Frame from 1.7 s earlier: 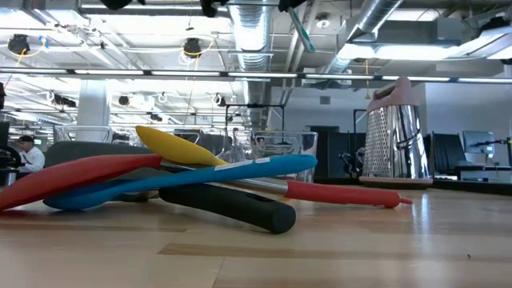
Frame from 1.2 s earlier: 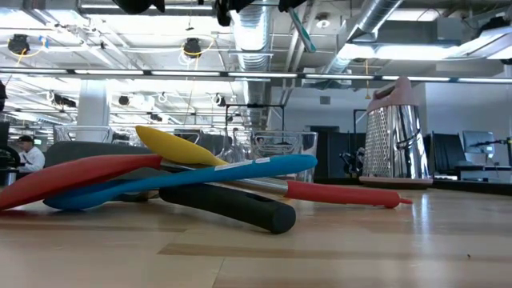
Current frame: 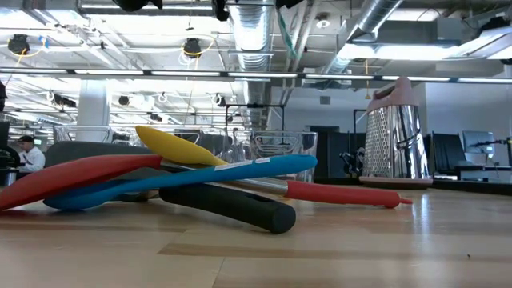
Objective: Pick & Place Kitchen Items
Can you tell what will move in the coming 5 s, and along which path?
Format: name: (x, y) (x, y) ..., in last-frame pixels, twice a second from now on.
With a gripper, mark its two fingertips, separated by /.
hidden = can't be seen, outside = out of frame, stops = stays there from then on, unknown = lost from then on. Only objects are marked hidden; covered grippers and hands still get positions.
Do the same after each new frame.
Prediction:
light teal utensil: (284, 27) (235, 41) (186, 55) (158, 87) (137, 120) (125, 140) hidden hidden hidden hidden hidden
robot's left gripper: outside outside (199, 20)/(199, 20) (171, 57)/(171, 57) (147, 107)/(147, 107) (139, 132)/(139, 132) (144, 146)/(144, 146) (145, 148)/(145, 148) (154, 145)/(157, 144) (169, 76)/(169, 76) (161, 20)/(161, 20)
robot's right gripper: (279, 7)/(287, 7) outside outside outside outside outside outside outside outside outside outside

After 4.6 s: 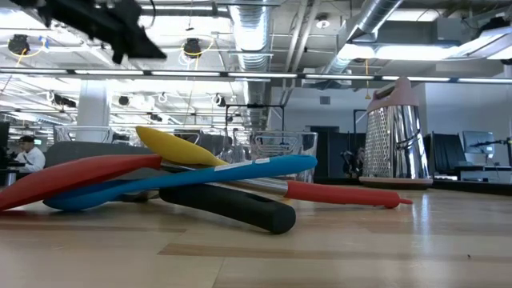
robot's left gripper: (167, 58)/(167, 58) (161, 16)/(161, 16) outside outside outside outside outside outside outside stops
robot's right gripper: outside outside outside outside outside (243, 85)/(243, 85) (247, 122)/(247, 122) (269, 146)/(269, 146) (244, 132)/(243, 133) (255, 152)/(243, 154) (262, 187)/(249, 185)

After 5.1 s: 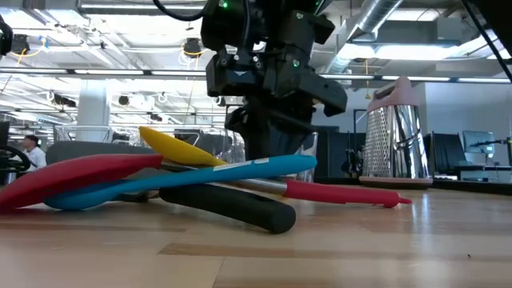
yellow silicone spatula: (202, 158) (198, 139) (193, 121) (206, 89) (245, 34) (266, 32) (261, 107) (270, 118) (274, 154) (272, 170) (271, 177)
red slotted spoon: (196, 178) (200, 179) (205, 180) (208, 180) stops
robot's right gripper: (260, 187)/(250, 186) (263, 198)/(256, 197) (262, 196)/(259, 195) (227, 90)/(226, 93) outside/(250, 4) (259, 47)/(263, 49) (265, 118)/(269, 119) (275, 129)/(279, 130) (280, 163)/(284, 164) (278, 169)/(283, 169) (272, 161)/(286, 165)

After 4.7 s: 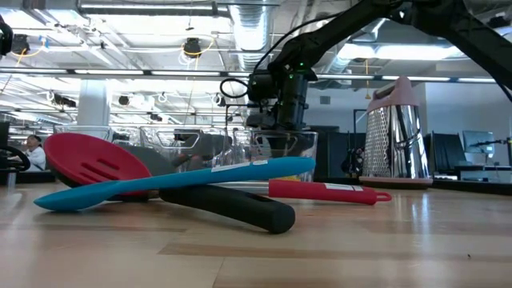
robot's right gripper: (276, 168)/(285, 170) (269, 141)/(279, 144) (268, 80)/(269, 82) (259, 20)/(259, 20) outside outside outside outside outside (238, 53)/(238, 53) (239, 107)/(239, 107)

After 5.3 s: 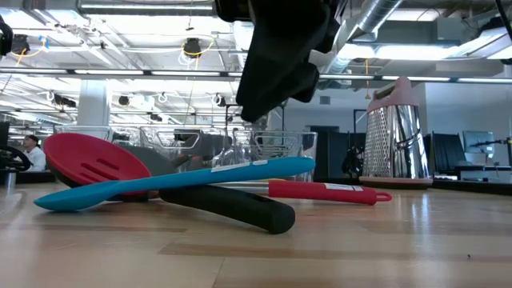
blue silicone spoon: (174, 182) (174, 182) (162, 184) (150, 186) (155, 178) (160, 169) (174, 131) (220, 12) (259, 23) (278, 42) (274, 63)
robot's right gripper: (243, 105)/(246, 118) (254, 148)/(260, 163) (261, 175)/(264, 187) (266, 172)/(266, 185) (277, 196)/(276, 203) (257, 189)/(258, 193) (263, 130)/(263, 134) outside/(278, 5) outside/(294, 1) (286, 51)/(289, 52) (283, 61)/(286, 63)

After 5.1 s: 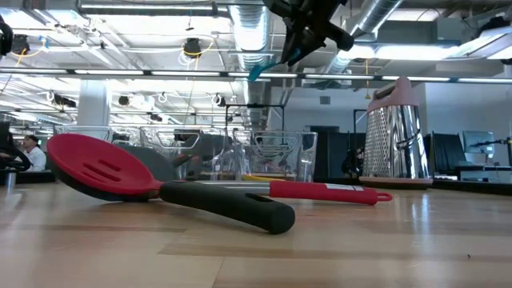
blue silicone spoon: (274, 65) (274, 77) (284, 112) (276, 144) (274, 162) (276, 174) stops
robot's right gripper: (283, 63)/(287, 64) (285, 74)/(288, 75) (294, 107)/(297, 108) (284, 134)/(287, 136) (276, 153)/(285, 156) (251, 91)/(265, 103) (237, 3)/(241, 16) outside outside outside outside

